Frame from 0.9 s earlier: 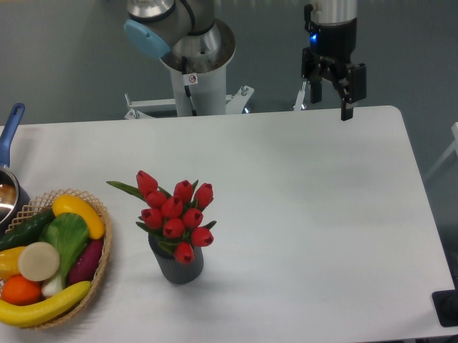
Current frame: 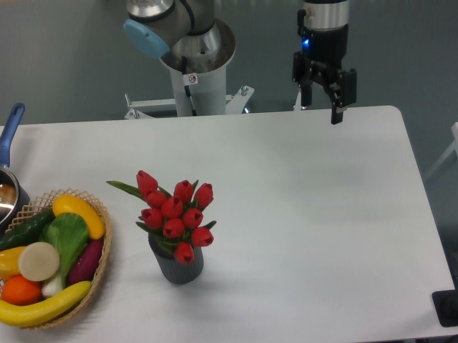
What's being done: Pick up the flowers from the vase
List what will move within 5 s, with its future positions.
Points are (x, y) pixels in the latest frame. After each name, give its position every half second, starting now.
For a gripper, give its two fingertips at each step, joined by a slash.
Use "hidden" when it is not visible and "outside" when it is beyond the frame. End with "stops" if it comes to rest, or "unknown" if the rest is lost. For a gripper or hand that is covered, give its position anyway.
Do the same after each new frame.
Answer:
gripper: (335, 122)/(307, 106) (316, 134)/(282, 118) (269, 164)/(236, 144) (241, 184)/(208, 159) (229, 203)/(198, 174) (219, 221)/(190, 189) (208, 231)/(180, 200) (199, 236)/(172, 203) (190, 237)/(164, 203) (181, 238)/(164, 216) (177, 235)/(167, 221)

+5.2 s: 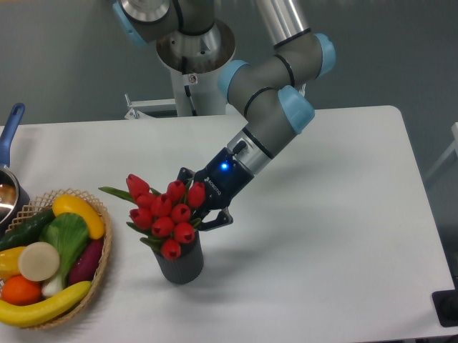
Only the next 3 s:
red tulip bouquet: (165, 216) (164, 208) (163, 201) (162, 186) (161, 163) (185, 150) (266, 142)
gripper: (178, 236)/(167, 222) (181, 235)/(169, 221) (174, 221)/(161, 207) (175, 211)/(159, 197) (172, 191)/(154, 177) (181, 179)/(162, 165) (280, 169)/(259, 159)

